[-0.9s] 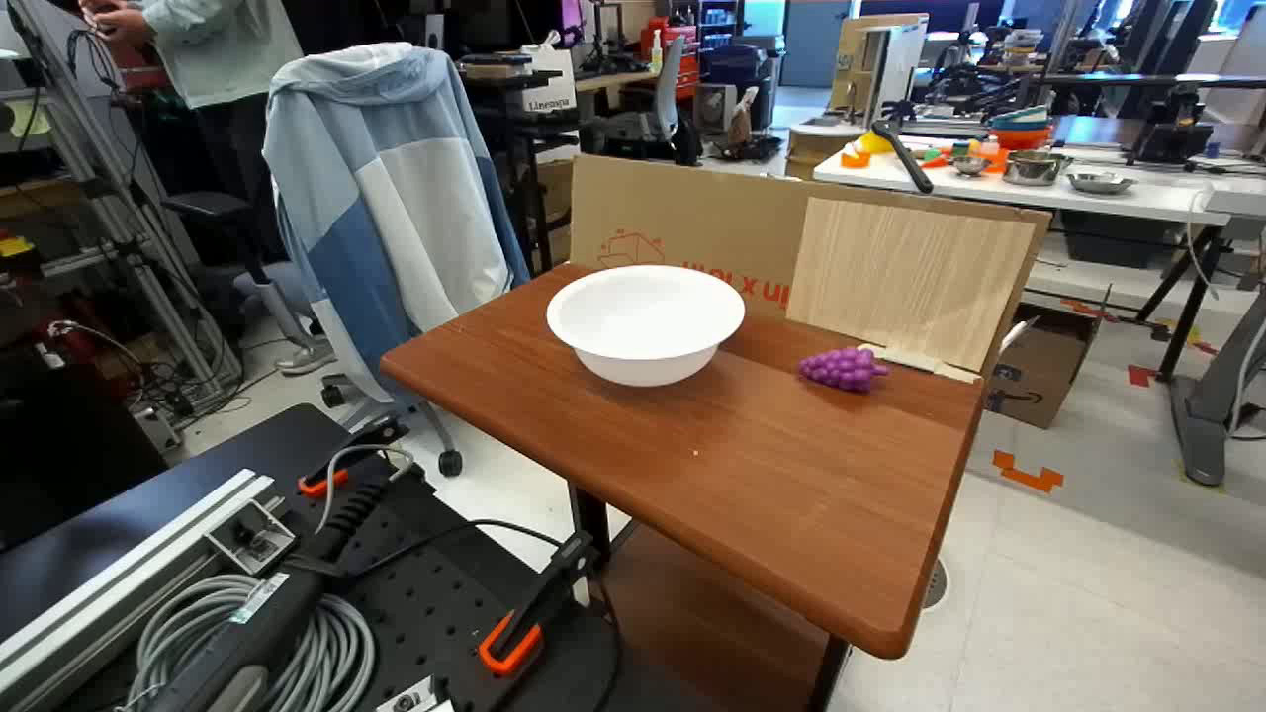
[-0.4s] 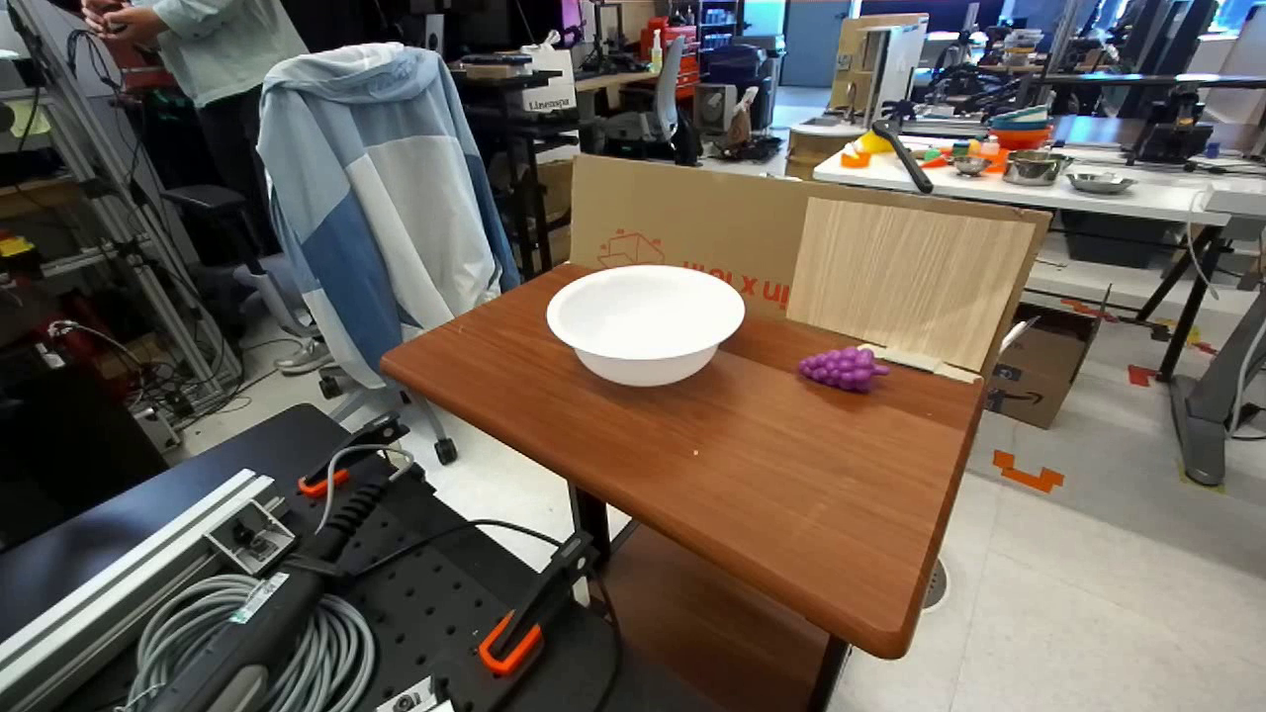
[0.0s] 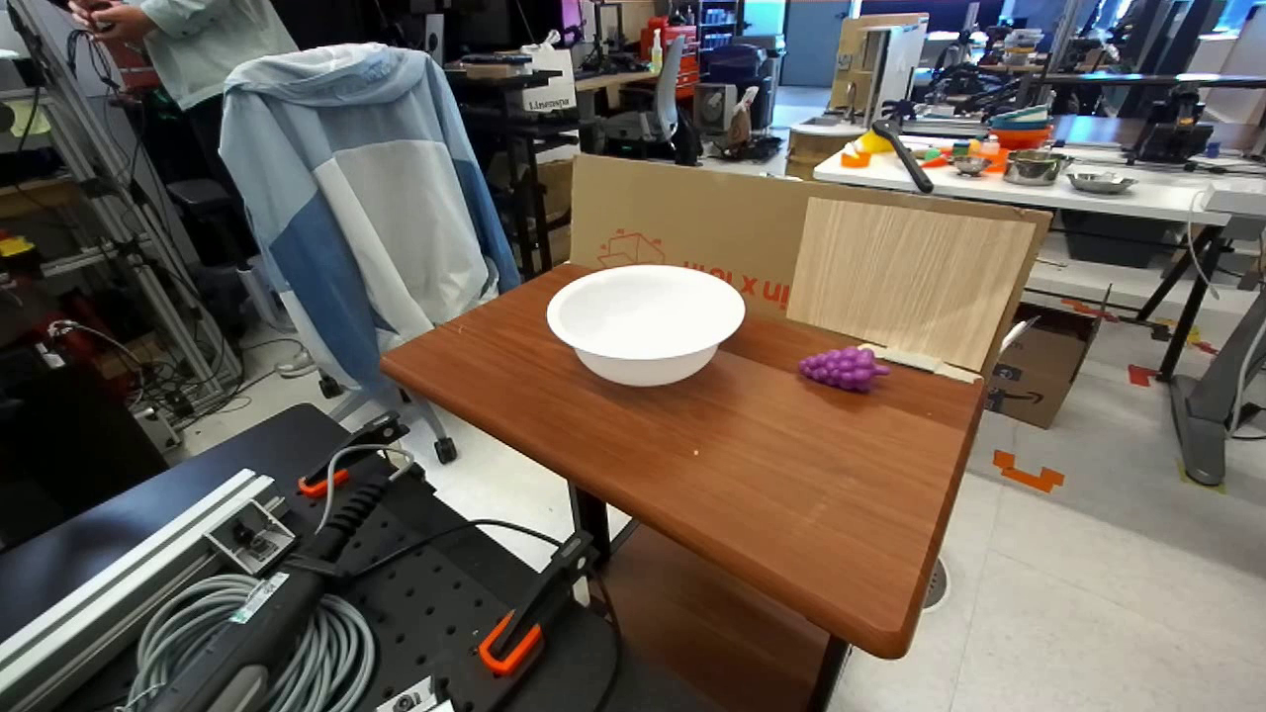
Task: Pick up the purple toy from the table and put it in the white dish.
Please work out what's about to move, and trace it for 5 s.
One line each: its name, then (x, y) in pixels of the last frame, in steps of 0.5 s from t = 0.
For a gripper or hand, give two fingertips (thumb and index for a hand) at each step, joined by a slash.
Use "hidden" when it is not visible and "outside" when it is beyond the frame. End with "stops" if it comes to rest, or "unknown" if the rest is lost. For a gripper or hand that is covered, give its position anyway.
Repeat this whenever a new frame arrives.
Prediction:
office chair draped with blue jacket: (354, 237) (332, 237) (324, 237) (348, 237) (358, 237) (362, 237) (359, 237) (356, 237) (353, 237) (348, 238) (335, 240)
human hand: (91, 12)/(81, 20) (76, 16)/(67, 24) (67, 22)/(59, 30) (63, 19)/(53, 27) (63, 20)/(54, 28) (66, 24)/(58, 32) (70, 24)/(62, 32) (74, 25)/(66, 33) (82, 26)/(73, 34) (102, 28)/(90, 36) (93, 30)/(84, 38)
gripper: outside outside outside (870, 11)/outside (958, 248)/(942, 181) (912, 281)/(909, 220) (826, 243)/(821, 191) (859, 340)/(858, 284) (871, 381)/(873, 326) (863, 386)/(874, 337) (845, 402)/(859, 360)

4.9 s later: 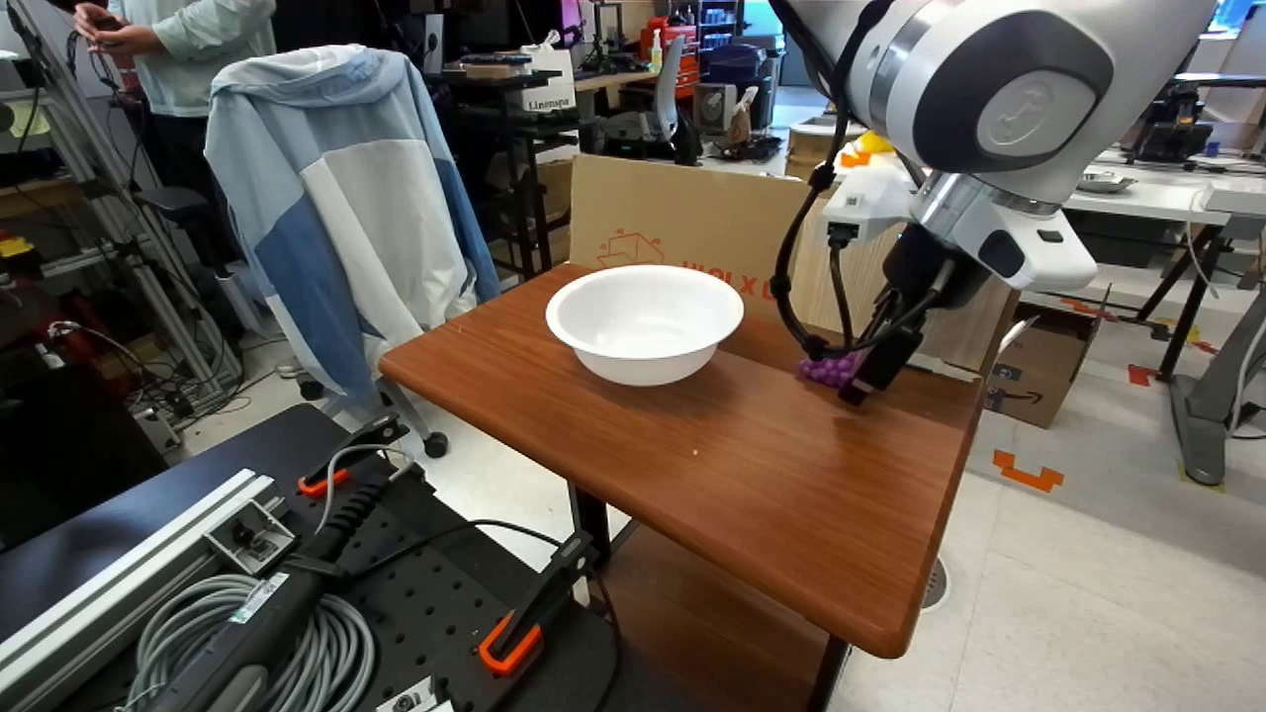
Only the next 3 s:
purple toy grapes: (843, 368) (841, 364) (847, 342) (760, 308) (674, 274) (610, 256) (635, 299)
office chair draped with blue jacket: (344, 239) (308, 242) (273, 245) (287, 244) (301, 242) (313, 241) (313, 241)
human hand: (95, 30)/(85, 38) (89, 32)/(81, 40) (87, 42)/(81, 51) (79, 41)/(73, 50) (70, 40)/(64, 49) stops
gripper: (848, 402)/(862, 356) (848, 390)/(855, 366) (858, 368)/(860, 343) (777, 245)/(769, 219) (650, 231)/(643, 207) (622, 277)/(617, 252) (646, 280)/(639, 249)

